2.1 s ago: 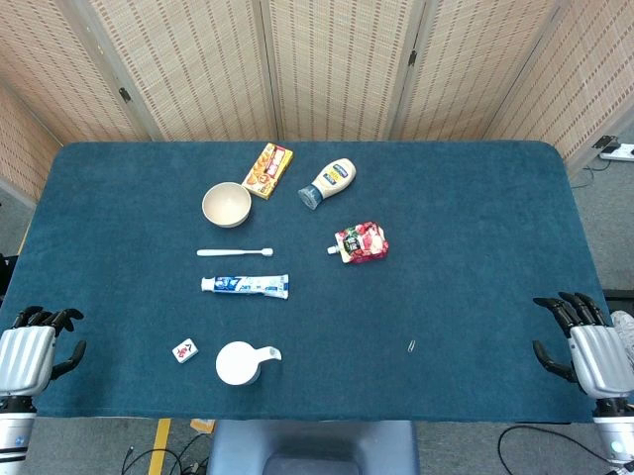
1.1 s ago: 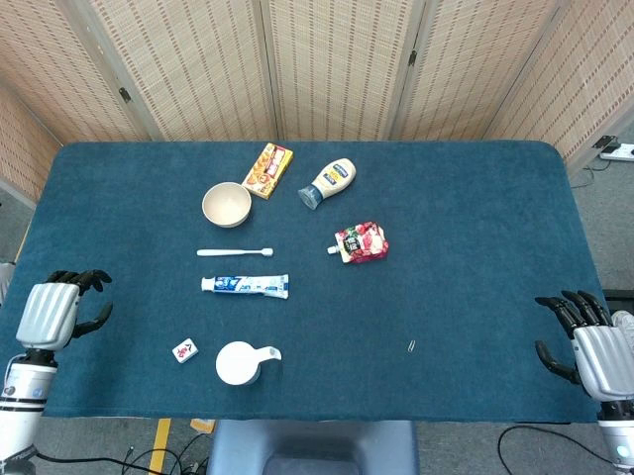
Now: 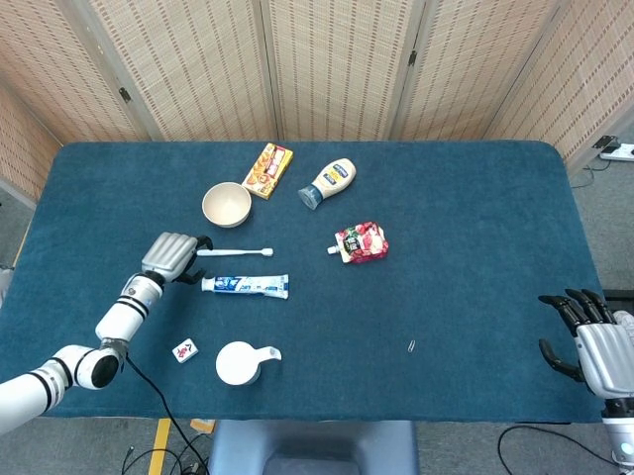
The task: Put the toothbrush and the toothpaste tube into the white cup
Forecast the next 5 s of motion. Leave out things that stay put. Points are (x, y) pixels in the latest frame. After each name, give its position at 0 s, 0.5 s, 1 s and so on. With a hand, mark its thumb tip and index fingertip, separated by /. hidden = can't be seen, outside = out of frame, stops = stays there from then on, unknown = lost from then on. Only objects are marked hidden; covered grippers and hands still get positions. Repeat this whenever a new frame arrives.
white toothbrush: (235, 252) (235, 252) (235, 252) (235, 258) (235, 262) (236, 262) (237, 263) (244, 258) (246, 282) (250, 316) (253, 335)
left robot hand: (205, 271)/(212, 247) (216, 261)/(222, 240) (216, 265)/(224, 245) (224, 268)/(232, 251) (229, 270)/(236, 254) (232, 270)/(237, 255) (236, 269)/(238, 255) (246, 263)/(241, 252) (246, 289)/(242, 277) (251, 323)/(247, 311) (255, 342)/(251, 330)
right robot hand: (541, 339)/(539, 298) (547, 339)/(544, 298) (550, 340)/(548, 298) (552, 340)/(550, 298) (554, 341)/(553, 299) (557, 342)/(557, 300) (559, 343)/(559, 301) (557, 342)/(557, 299) stops

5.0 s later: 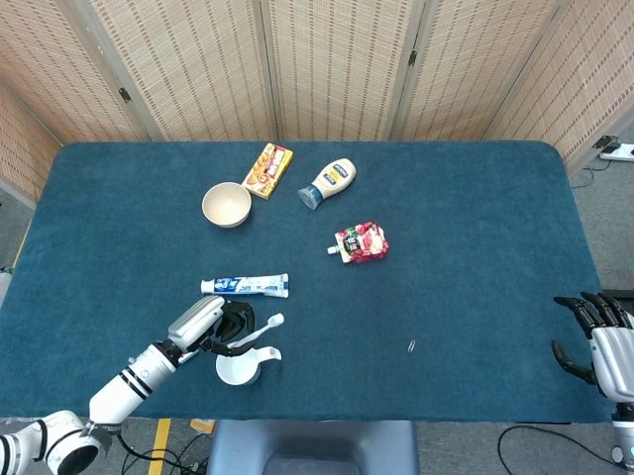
white toothbrush: (253, 335) (251, 342) (241, 352) (255, 357) stops
blue and white toothpaste tube: (246, 286) (246, 286) (246, 286) (246, 286) (246, 286) (246, 286) (246, 286) (247, 287) (248, 291) (241, 283) (235, 269)
left robot hand: (255, 342)/(251, 330) (253, 347)/(250, 333) (243, 348)/(244, 321) (231, 337)/(241, 283) (206, 281)/(210, 251) (227, 287)/(236, 256) (241, 295)/(253, 264) (253, 301)/(263, 278) (258, 304)/(263, 284) (253, 292)/(254, 272) (232, 277)/(233, 256)

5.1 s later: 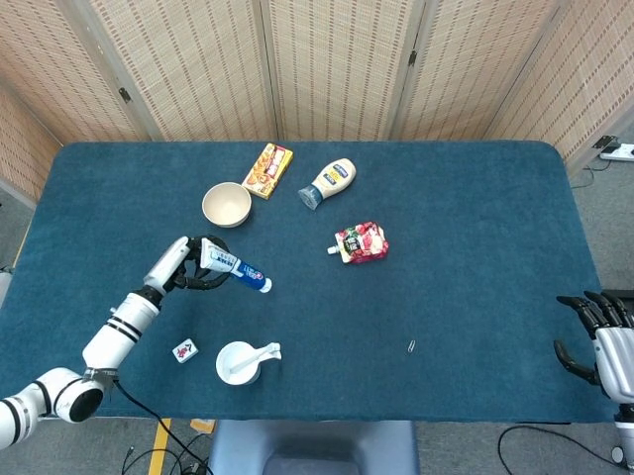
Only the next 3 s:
blue and white toothpaste tube: (234, 266) (197, 292) (201, 330) (218, 343) (225, 344) (229, 350) (228, 354)
left robot hand: (227, 274)/(228, 252) (192, 302)/(190, 267) (195, 342)/(201, 309) (212, 355)/(219, 321) (220, 356)/(226, 324) (218, 358)/(232, 319) (196, 333)/(207, 298)

